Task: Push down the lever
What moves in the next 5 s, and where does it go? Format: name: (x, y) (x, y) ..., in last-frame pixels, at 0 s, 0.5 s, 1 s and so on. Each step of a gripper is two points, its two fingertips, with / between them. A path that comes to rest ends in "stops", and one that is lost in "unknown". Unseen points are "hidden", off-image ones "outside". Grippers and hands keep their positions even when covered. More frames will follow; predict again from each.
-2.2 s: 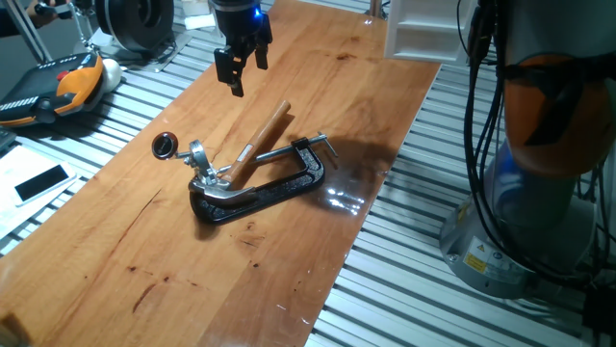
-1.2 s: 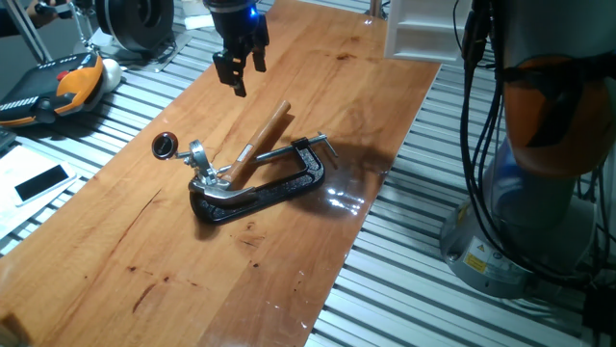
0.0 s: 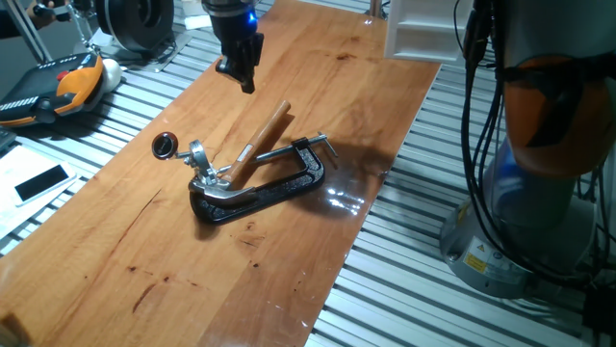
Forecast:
gripper: (247, 91)/(247, 91) (240, 95)/(240, 95) (233, 99)/(233, 99) (230, 101)/(230, 101) (225, 110)/(225, 110) (222, 115)/(222, 115) (219, 120)/(219, 120) (217, 126)/(217, 126) (213, 131)/(213, 131) (207, 133)/(207, 133) (204, 135)/(204, 135)

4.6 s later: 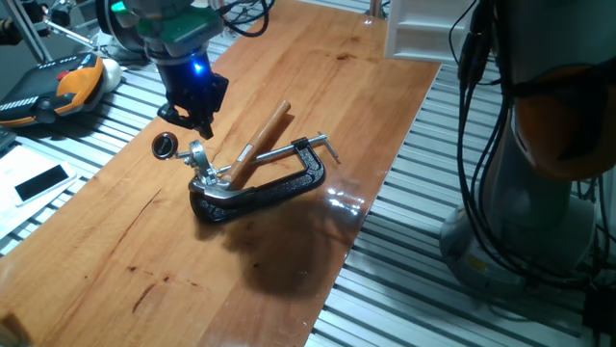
gripper: (205, 133)/(205, 133) (204, 134)/(204, 134) (203, 134)/(203, 134) (203, 134)/(203, 134) (203, 134)/(203, 134) (203, 134)/(203, 134) (200, 139)/(200, 139) (186, 144)/(186, 144) (177, 153)/(177, 153) (173, 157)/(173, 157) (171, 158)/(171, 158)

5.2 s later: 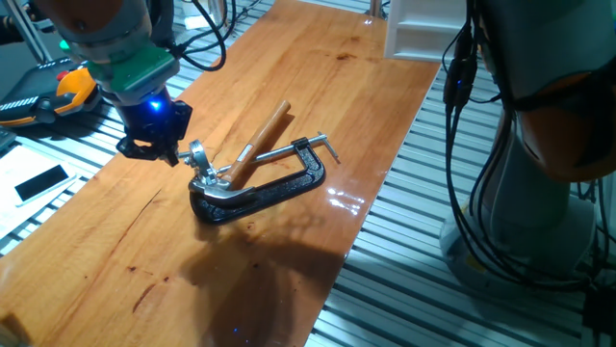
metal lever with brown knob: (168, 147) (167, 147) (165, 146) (163, 144) (161, 140) (160, 136) (159, 132) (159, 129) (159, 126) stops
gripper: (170, 159)/(170, 159) (167, 161)/(167, 161) (164, 160)/(164, 160) (164, 157)/(164, 157) (163, 148)/(163, 148) (162, 142)/(162, 142) (160, 135)/(160, 135) (159, 128)/(159, 128) (157, 120)/(157, 120) (156, 117)/(156, 117) (155, 109)/(155, 109)

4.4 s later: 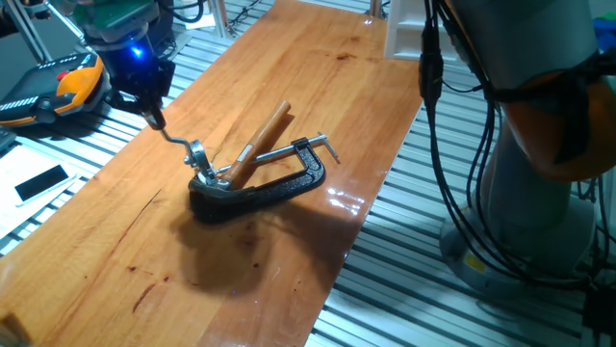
gripper: (157, 117)/(157, 117) (155, 112)/(155, 112) (154, 108)/(154, 108) (154, 102)/(154, 102) (154, 101)/(154, 101) (155, 101)/(155, 101) (154, 96)/(154, 96) (155, 94)/(155, 94) (155, 92)/(155, 92) (155, 89)/(155, 89) (151, 97)/(151, 97)

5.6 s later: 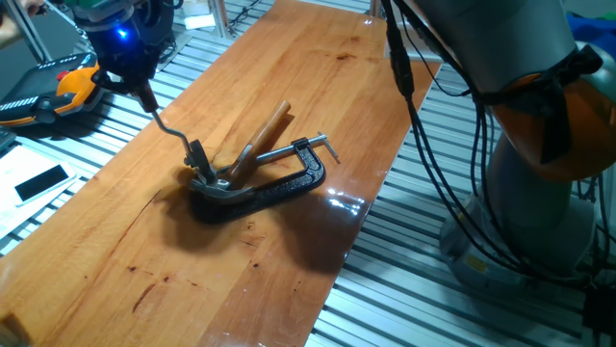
gripper: (142, 100)/(142, 100) (145, 94)/(145, 94) (145, 95)/(145, 95) (145, 95)/(145, 95) (145, 94)/(145, 94) (145, 95)/(145, 95) (142, 96)/(142, 96) (136, 97)/(136, 97) (139, 90)/(139, 90) (137, 88)/(137, 88) (137, 84)/(137, 84)

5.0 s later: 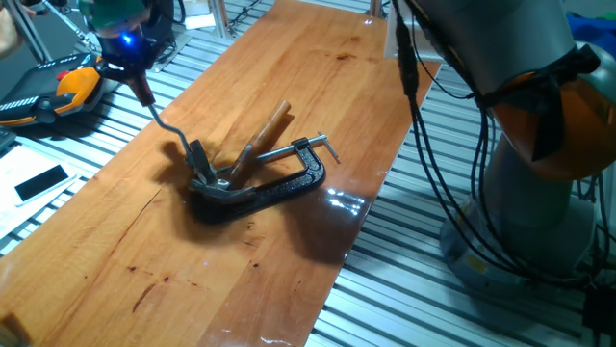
gripper: (137, 84)/(137, 84) (137, 84)/(137, 84) (138, 86)/(138, 86) (140, 94)/(140, 94) (142, 96)/(142, 96) (142, 97)/(142, 97) stops

